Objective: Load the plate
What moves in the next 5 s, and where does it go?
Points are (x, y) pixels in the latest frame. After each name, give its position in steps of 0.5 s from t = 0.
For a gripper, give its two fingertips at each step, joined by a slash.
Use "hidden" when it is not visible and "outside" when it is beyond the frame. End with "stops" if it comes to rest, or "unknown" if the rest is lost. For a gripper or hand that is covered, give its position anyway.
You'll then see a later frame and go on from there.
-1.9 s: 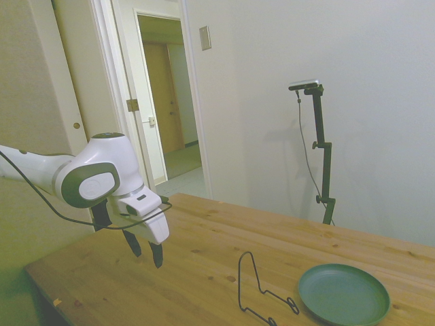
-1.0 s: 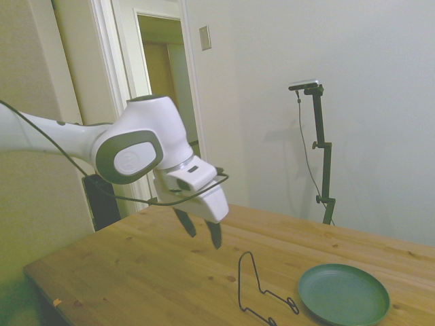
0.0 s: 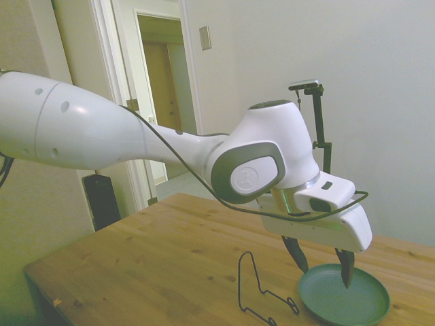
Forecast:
green plate: (344, 295) (344, 295) (344, 295) (344, 295) (345, 295) (346, 296) (347, 296) (353, 297) (363, 300) (371, 306) (368, 298)
gripper: (342, 280)/(304, 267) (356, 284)/(318, 272) (345, 271)/(311, 263) (319, 272)/(289, 265) (325, 288)/(294, 280) (330, 290)/(299, 283) (335, 291)/(304, 286) (333, 292)/(306, 288) (328, 295)/(315, 293) (324, 293)/(323, 293) (324, 280)/(324, 280)

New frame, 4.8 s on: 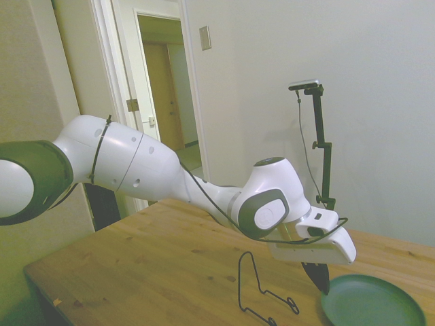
green plate: (373, 306) (358, 279) (342, 251) (324, 233) (315, 228) (295, 214) (279, 208) (270, 214) (262, 220) (256, 230) (254, 241)
gripper: (325, 289)/(324, 289) (317, 255)/(317, 255) (304, 222)/(304, 222) (290, 203)/(290, 203) (282, 201)/(282, 201) (265, 186)/(265, 186) (253, 181)/(253, 181) (247, 185)/(247, 185) (235, 185)/(235, 185) (232, 199)/(232, 199) (233, 206)/(233, 206)

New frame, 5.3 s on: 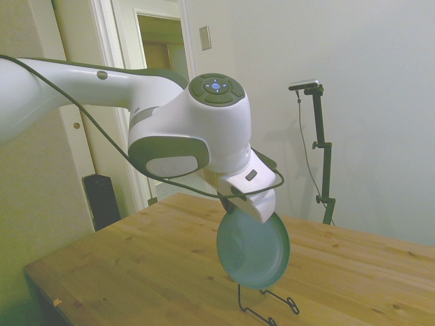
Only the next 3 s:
green plate: (253, 248) (252, 258) (250, 265) (252, 272) stops
gripper: (231, 210)/(231, 210) (230, 218)/(230, 218) (228, 227)/(228, 227) (229, 232)/(229, 232) (230, 235)/(230, 235) stops

